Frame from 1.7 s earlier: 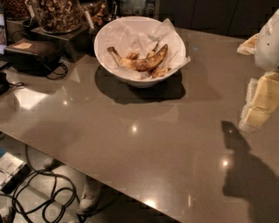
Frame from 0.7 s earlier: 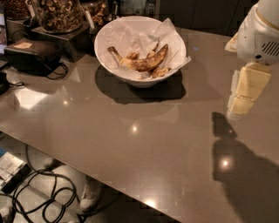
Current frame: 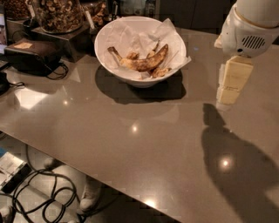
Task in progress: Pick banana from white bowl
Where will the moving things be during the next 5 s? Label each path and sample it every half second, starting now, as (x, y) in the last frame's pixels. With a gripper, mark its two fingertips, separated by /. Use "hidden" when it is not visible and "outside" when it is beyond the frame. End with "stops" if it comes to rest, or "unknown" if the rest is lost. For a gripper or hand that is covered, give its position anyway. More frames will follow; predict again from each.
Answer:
robot gripper: (224, 109)/(221, 102) (210, 98)/(208, 91) (196, 86)/(194, 79) (186, 76)/(185, 69) (176, 70)/(176, 61) (166, 63)/(166, 55) (159, 60)/(159, 51) (153, 60)/(154, 50) (149, 61)/(151, 51) (148, 64)/(150, 53) (148, 67)/(149, 55)

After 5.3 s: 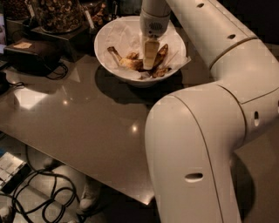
overripe banana: (142, 63) (142, 63) (142, 63) (142, 63) (142, 63) (145, 60) (147, 57) (150, 55) (150, 53) (146, 56) (143, 59)
robot gripper: (147, 69)/(149, 57) (146, 69)/(148, 57) (145, 72)/(147, 59) (145, 75)/(147, 60) (145, 76)/(147, 61) (145, 74)/(147, 61) (146, 71)/(147, 58) (148, 68)/(149, 55) (149, 67)/(150, 54) (145, 69)/(146, 56) (143, 73)/(144, 59)

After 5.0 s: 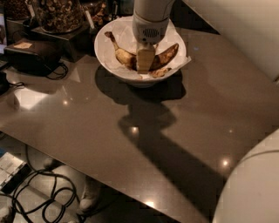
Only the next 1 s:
overripe banana: (143, 59) (133, 61) (122, 65)
robot gripper: (143, 73)/(144, 59) (134, 76)/(135, 62) (122, 81)/(124, 66)

